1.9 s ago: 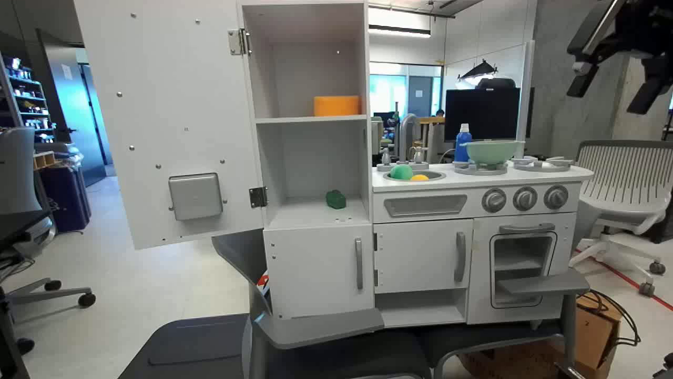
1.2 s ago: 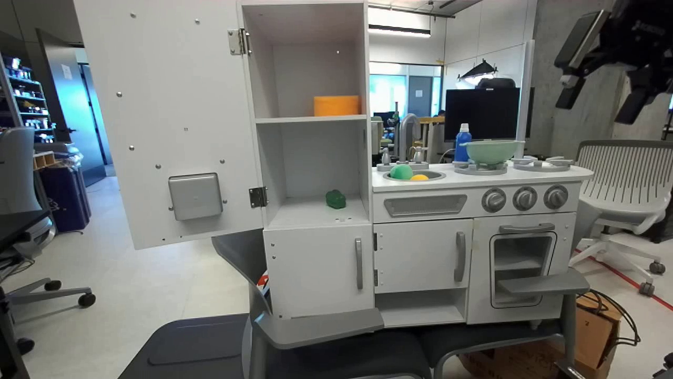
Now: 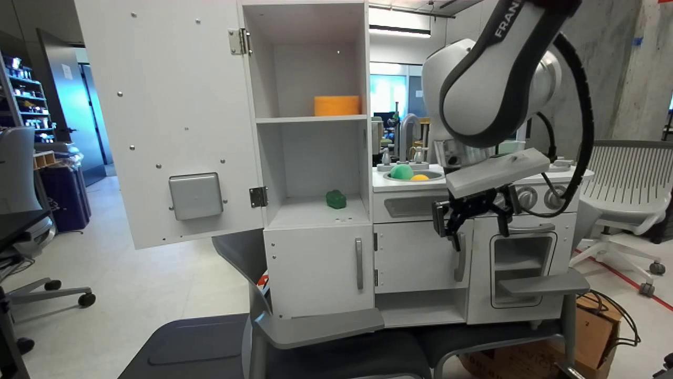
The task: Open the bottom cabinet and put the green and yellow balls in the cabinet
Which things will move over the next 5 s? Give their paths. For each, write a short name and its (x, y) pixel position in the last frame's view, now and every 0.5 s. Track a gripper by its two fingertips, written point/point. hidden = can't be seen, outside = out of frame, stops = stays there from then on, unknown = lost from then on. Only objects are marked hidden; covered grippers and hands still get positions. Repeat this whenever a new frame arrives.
white cabinet door with grey handle: (422, 256) (422, 256) (422, 256) (422, 256) (422, 256) (422, 256) (422, 256) (422, 257) (421, 264) (422, 278) (389, 296)
gripper: (503, 235)/(460, 248) (491, 235)/(453, 245) (468, 257)/(433, 269) (468, 256)/(435, 269) (469, 253)/(436, 267) (470, 251)/(444, 263) (465, 258)/(456, 262) (466, 261)/(458, 265) (469, 275)/(459, 279) (469, 298)/(448, 308) (368, 336)/(320, 370)

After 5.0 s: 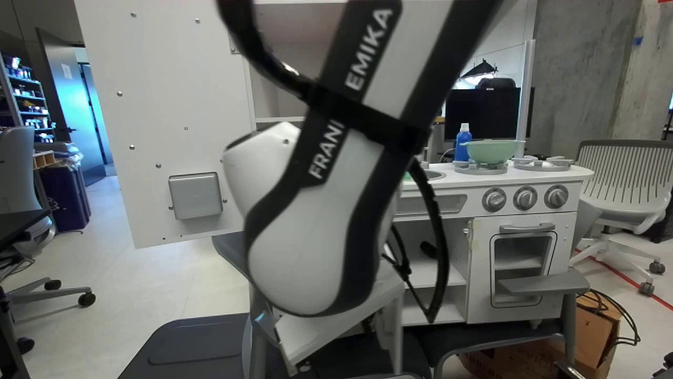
green ball: hidden (402, 175) (402, 175) (402, 175) (402, 175) (402, 175) (403, 175) (404, 175) (404, 174) (402, 170) (395, 153)
gripper: (368, 336)/(320, 370) (338, 279)/(295, 319) (394, 175)/(357, 201) (467, 138)/(435, 155) (462, 146)/(433, 158) (434, 163)/(407, 173) (427, 168)/(401, 179) (418, 172)/(393, 182) (411, 176)/(396, 182) (406, 176)/(399, 178) (400, 154)/(393, 156)

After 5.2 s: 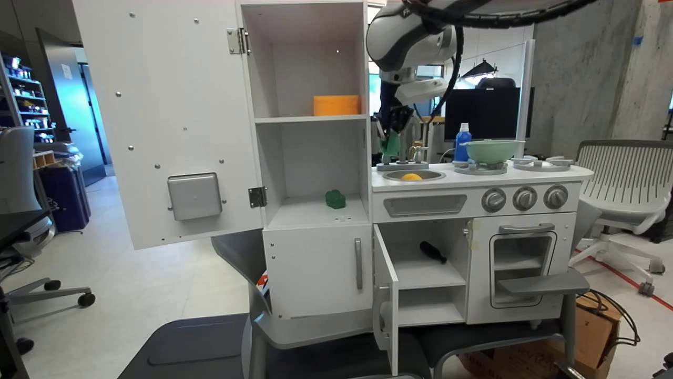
green ball: (391, 144) (406, 131) (421, 117) (435, 104) (452, 101) (479, 164) (496, 191) (526, 208) (608, 240) (625, 258) (576, 263)
gripper: (393, 145)/(387, 147) (401, 116)/(395, 118) (416, 109)/(410, 111) (441, 111)/(438, 111) (457, 111)/(457, 106) (484, 171)/(485, 166) (503, 195)/(506, 196) (529, 210)/(533, 218) (611, 240)/(614, 252) (651, 266)/(648, 276) (520, 256)/(513, 264)

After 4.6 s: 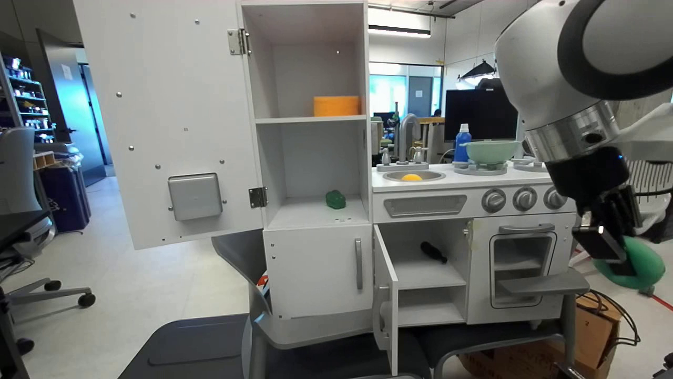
green ball: (629, 262) (563, 264) (498, 265) hidden hidden hidden (437, 267) (444, 267) (450, 267) stops
gripper: (633, 264)/(628, 274) (506, 256)/(499, 264) (491, 261)/(483, 269) (470, 261)/(463, 268) (444, 253)/(437, 259) (435, 249)/(429, 255) (439, 246)/(421, 265) (444, 245)/(421, 268) (434, 246)/(411, 270) (434, 231)/(416, 259) (472, 162)/(462, 185)

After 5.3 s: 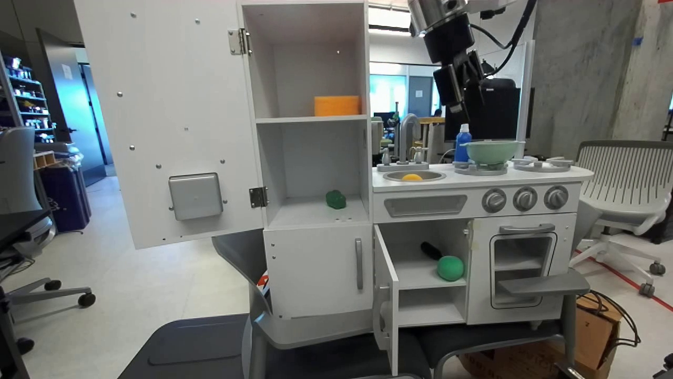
yellow ball: (411, 180) (411, 180) (411, 180) (411, 180) (413, 180) (415, 180) (408, 163) (411, 140) (430, 126) (462, 126) (494, 127)
gripper: (479, 106)/(465, 122) (458, 135)/(438, 149) (438, 162)/(415, 174) (431, 172)/(408, 183) (430, 179)/(408, 189) (423, 186)/(413, 190) (411, 169)/(406, 171) (413, 140)/(409, 142) (431, 125)/(429, 125) (453, 116)/(454, 114) (491, 126)/(494, 119)

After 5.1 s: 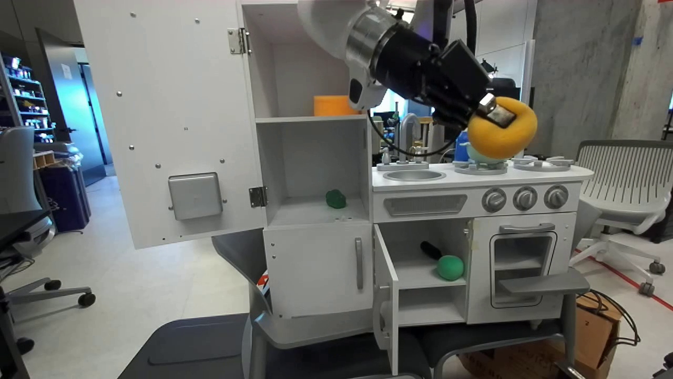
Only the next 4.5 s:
yellow ball: (503, 127) (567, 188) (623, 255) (624, 282) (535, 274) (487, 284) hidden hidden hidden hidden
gripper: (506, 132)/(511, 125) (566, 195)/(574, 193) (641, 258)/(651, 265) (631, 279)/(634, 288) (533, 269)/(530, 277) (485, 279)/(481, 286) (461, 284)/(456, 290) (437, 262)/(432, 267) (433, 252)/(428, 259) (435, 248)/(420, 269)

